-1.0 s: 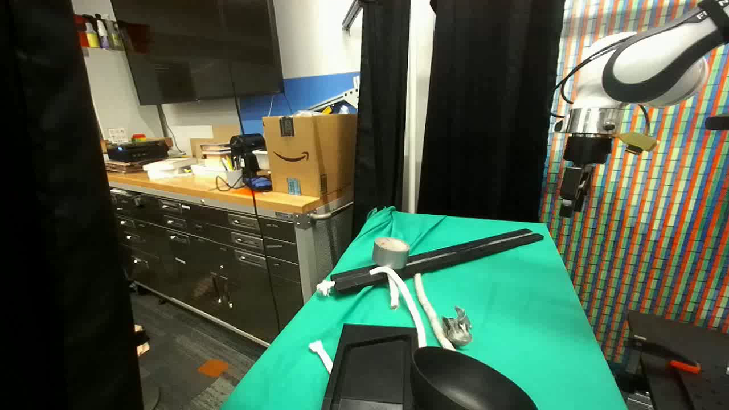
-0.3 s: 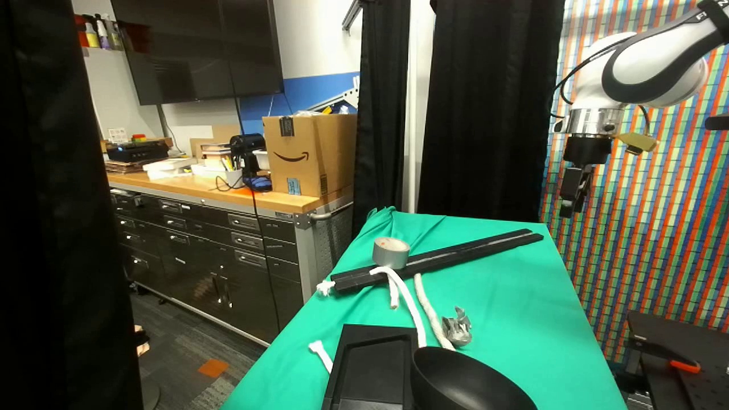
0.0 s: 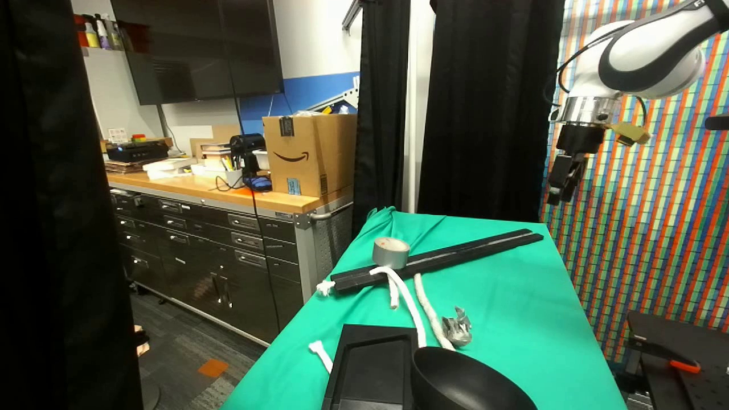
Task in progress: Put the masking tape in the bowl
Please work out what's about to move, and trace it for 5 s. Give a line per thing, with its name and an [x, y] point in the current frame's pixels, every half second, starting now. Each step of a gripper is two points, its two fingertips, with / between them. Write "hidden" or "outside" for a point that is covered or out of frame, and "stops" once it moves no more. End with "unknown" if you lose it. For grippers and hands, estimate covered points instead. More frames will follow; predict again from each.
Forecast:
gripper: [564, 200]/[553, 205] [537, 180]/[518, 181] [508, 182]/[483, 184] [475, 184]/[445, 183] [435, 199]/[401, 194] [422, 216]/[390, 211] [422, 232]/[392, 229] [416, 241]/[386, 239] [419, 249]/[389, 248] [420, 251]/[393, 250] [410, 255]/[401, 255]

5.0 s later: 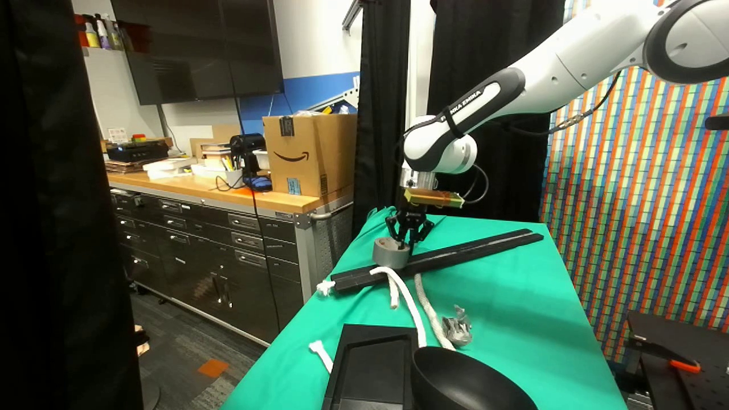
grey tape roll: [391, 253] [397, 237] [404, 222] [421, 218] [460, 238] [495, 274] [509, 314] [507, 350] [496, 370] [484, 390] [475, 404]
gripper: [410, 255]/[401, 255] [407, 253]/[403, 253] [408, 224]/[403, 223] [439, 217]/[434, 217] [477, 237]/[473, 238] [510, 268]/[506, 270] [522, 304]/[518, 307] [522, 334]/[518, 338] [509, 354]/[504, 357] [507, 354]/[497, 362] [510, 348]/[492, 362]

